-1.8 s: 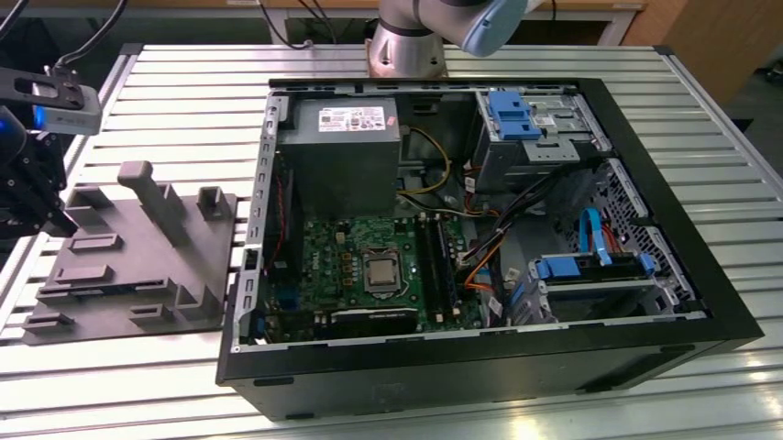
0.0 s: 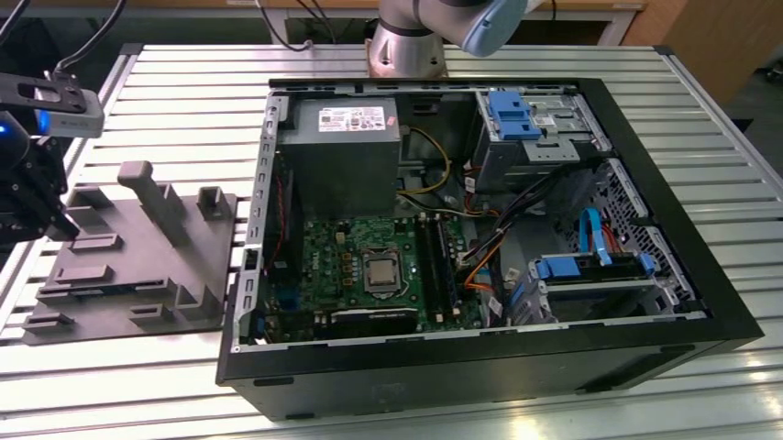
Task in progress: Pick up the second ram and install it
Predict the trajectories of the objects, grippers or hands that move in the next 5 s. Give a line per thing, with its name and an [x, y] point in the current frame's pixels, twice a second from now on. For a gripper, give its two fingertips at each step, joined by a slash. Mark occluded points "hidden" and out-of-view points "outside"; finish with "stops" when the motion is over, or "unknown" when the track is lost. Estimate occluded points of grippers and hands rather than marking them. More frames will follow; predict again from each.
gripper: [64, 236]/[64, 236] [64, 237]/[64, 237] [65, 238]/[65, 238] [66, 239]/[66, 240] [67, 241]/[67, 241] [68, 243]/[67, 243] [67, 246]/[67, 246] [68, 249]/[67, 249] [68, 252]/[68, 252] stops

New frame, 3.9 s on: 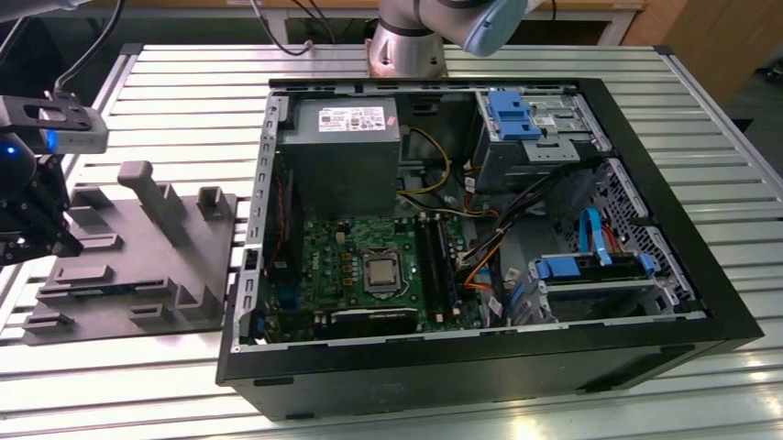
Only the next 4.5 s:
gripper: [68, 251]/[68, 252] [69, 254]/[68, 255] [69, 257]/[69, 258] [70, 260]/[70, 260] [70, 262]/[70, 263] [71, 265]/[71, 265] [72, 267]/[72, 268] stops

